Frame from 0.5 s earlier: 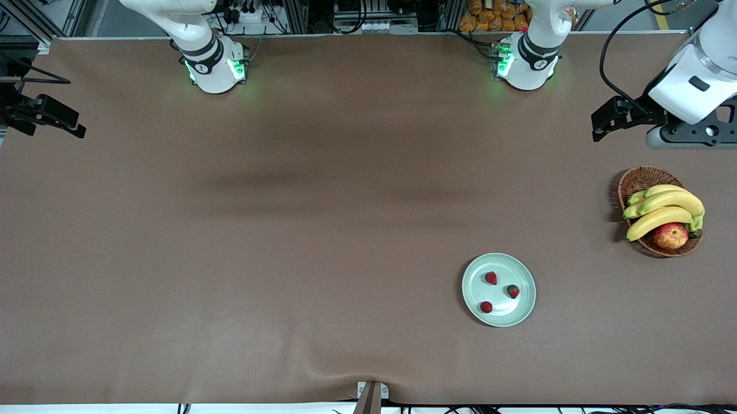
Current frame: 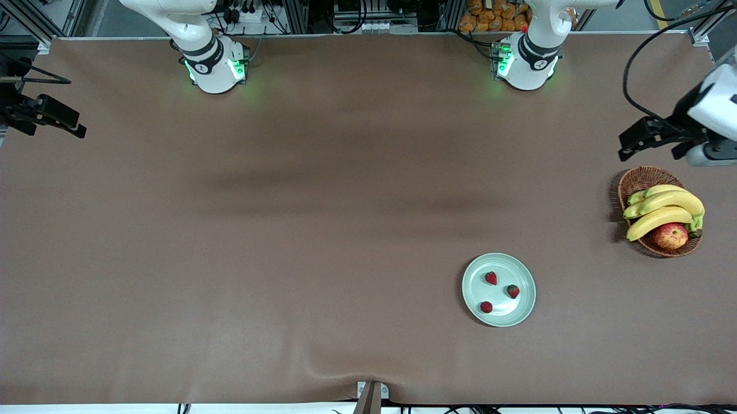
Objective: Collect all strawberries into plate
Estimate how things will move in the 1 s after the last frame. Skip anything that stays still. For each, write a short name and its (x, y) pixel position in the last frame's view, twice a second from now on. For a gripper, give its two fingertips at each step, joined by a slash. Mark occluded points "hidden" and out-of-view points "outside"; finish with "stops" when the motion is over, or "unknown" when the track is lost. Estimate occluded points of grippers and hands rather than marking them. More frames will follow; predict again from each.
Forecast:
robot's left gripper: (621, 158)/(670, 155) (641, 158)/(692, 157) (641, 158)/(691, 157)

